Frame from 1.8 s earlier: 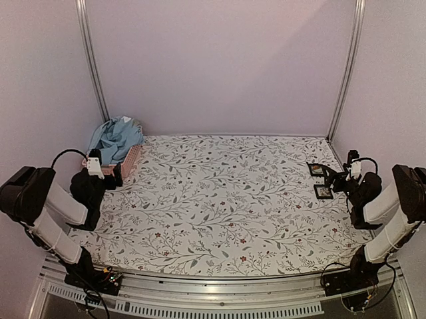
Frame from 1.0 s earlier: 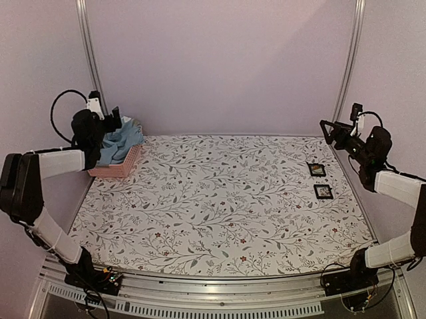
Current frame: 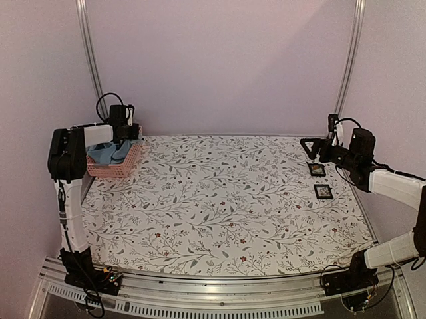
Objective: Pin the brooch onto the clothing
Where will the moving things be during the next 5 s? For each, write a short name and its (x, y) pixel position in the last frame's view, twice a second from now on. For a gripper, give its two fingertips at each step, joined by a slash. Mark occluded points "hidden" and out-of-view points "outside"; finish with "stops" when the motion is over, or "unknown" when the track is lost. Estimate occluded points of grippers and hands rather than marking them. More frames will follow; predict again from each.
light blue T-shirt: (114, 144) (118, 135) (165, 109) (204, 162) (217, 189) (218, 190) (218, 188) (218, 184) (218, 176) (209, 157) (213, 144)
robot's left gripper: (134, 131)/(134, 131) (120, 102)/(120, 102) (153, 19)/(153, 19) (205, 153)/(205, 153) (233, 164)/(243, 176) (169, 163)/(187, 170) (165, 208)/(182, 212) (178, 208)/(178, 208) (162, 187)/(162, 187) (127, 124)/(127, 124) (126, 107)/(126, 107)
robot's right gripper: (301, 141)/(316, 141) (300, 141)/(315, 141) (297, 133)/(310, 132) (289, 140)/(301, 138) (263, 189)/(275, 187) (250, 206)/(261, 204) (218, 222)/(229, 215) (227, 219)/(227, 219) (243, 149)/(243, 149) (274, 94)/(274, 94) (296, 49)/(296, 49)

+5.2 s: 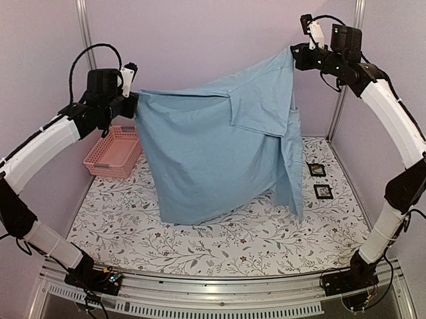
light blue T-shirt: (220, 143) (225, 114) (229, 177) (224, 183) (224, 183) (224, 182) (225, 172) (229, 165) (226, 147) (224, 83) (228, 155)
robot's left gripper: (130, 97)/(130, 97) (128, 87)/(128, 87) (156, 199)/(167, 215) (147, 205)/(157, 219) (136, 208)/(146, 223) (139, 208)/(145, 217) (141, 209)/(141, 209) (131, 163)/(131, 163) (139, 130)/(139, 130) (129, 47)/(129, 47) (145, 154)/(145, 154)
robot's right gripper: (291, 49)/(291, 49) (298, 53)/(298, 53) (281, 158)/(287, 158) (296, 185)/(308, 184) (302, 221)/(314, 221) (298, 227)/(309, 227) (300, 216)/(300, 216) (312, 144)/(312, 144) (288, 98)/(288, 98) (325, 17)/(325, 17) (307, 143)/(307, 143)

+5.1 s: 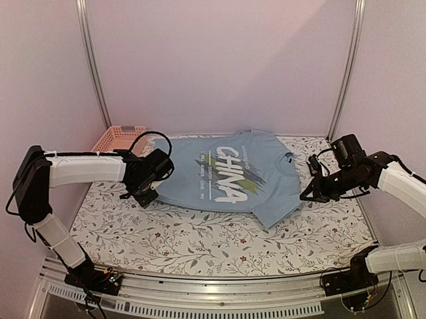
light blue T-shirt: (230, 175) (226, 185) (222, 192) (222, 192) (222, 192) (221, 196) (220, 202) (219, 203) (219, 203) (218, 207) (218, 208)
robot's left gripper: (141, 193)/(141, 193) (132, 210)/(132, 210) (127, 211)/(135, 227) (118, 196)/(129, 212) (117, 194)/(128, 210) (116, 193)/(128, 209) (119, 192)/(131, 209) (145, 179)/(154, 185) (139, 211)/(149, 213) (136, 228)/(147, 227) (142, 183)/(158, 183)
robot's right gripper: (302, 196)/(302, 196) (307, 231)/(307, 231) (302, 231)/(310, 234) (257, 233)/(260, 232) (256, 250)/(261, 247) (249, 264)/(249, 264) (233, 267)/(238, 263) (276, 195)/(277, 195) (292, 217)/(292, 217) (295, 221)/(295, 221) (268, 141)/(274, 141)

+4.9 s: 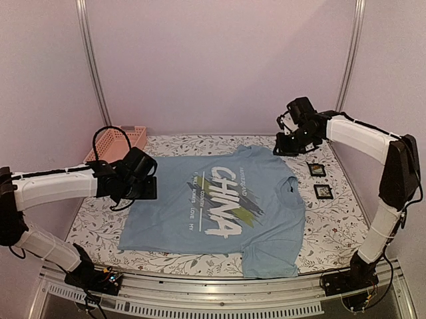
robot's left gripper: (139, 190)/(155, 190) (150, 180)/(168, 184) (152, 180)/(170, 185) (150, 180)/(169, 185) (148, 181)/(166, 186) (147, 181)/(165, 186) (145, 183)/(163, 189) (144, 184)/(163, 190) (144, 184)/(162, 190) (144, 185)/(161, 192) (143, 187)/(160, 194)
robot's right gripper: (274, 153)/(278, 154) (246, 140)/(258, 140) (252, 149)/(252, 149) (255, 154)/(255, 154) (255, 195)/(261, 194) (250, 159)/(259, 157) (239, 177)/(243, 176) (248, 168)/(248, 168) (264, 130)/(265, 130) (263, 133)/(265, 134) (261, 123)/(270, 126)

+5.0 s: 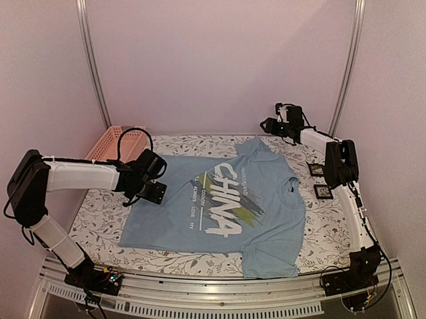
robot's left gripper: (143, 187)/(160, 194) (137, 184)/(154, 188) (147, 170)/(161, 172) (142, 175)/(157, 175) (133, 176)/(149, 176) (128, 223)/(144, 219) (126, 227)/(142, 222) (127, 191)/(151, 189) (129, 191)/(152, 191) (131, 194)/(154, 194) (133, 194)/(156, 195)
robot's right gripper: (262, 124)/(271, 126) (278, 152)/(278, 152) (276, 197)/(276, 197) (280, 200)/(280, 200) (286, 178)/(286, 178) (290, 194)/(290, 194) (293, 192)/(293, 192) (313, 154)/(325, 156) (313, 168)/(325, 170) stops

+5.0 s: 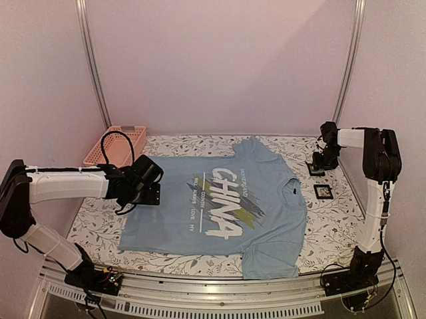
small orange-red brooch: (316, 169) (316, 169) (316, 169) (315, 167) (309, 158) (278, 165) (237, 183) (218, 198) (211, 207) (209, 208) (208, 209)
robot's left gripper: (133, 194)/(156, 195) (133, 195)/(156, 196) (133, 195)/(156, 196) (133, 194)/(156, 196) (135, 191)/(158, 194) (158, 152)/(179, 157) (179, 166)/(187, 195) (202, 189)/(199, 206) (201, 198)/(196, 211) (207, 206)/(204, 213) (208, 205)/(205, 211)
robot's right gripper: (315, 169)/(325, 168) (315, 169)/(324, 168) (316, 168)/(324, 167) (315, 168)/(323, 168) (313, 157)/(322, 157) (259, 152)/(266, 148) (225, 189)/(229, 181) (218, 207)/(220, 198) (212, 216)/(213, 206) stops

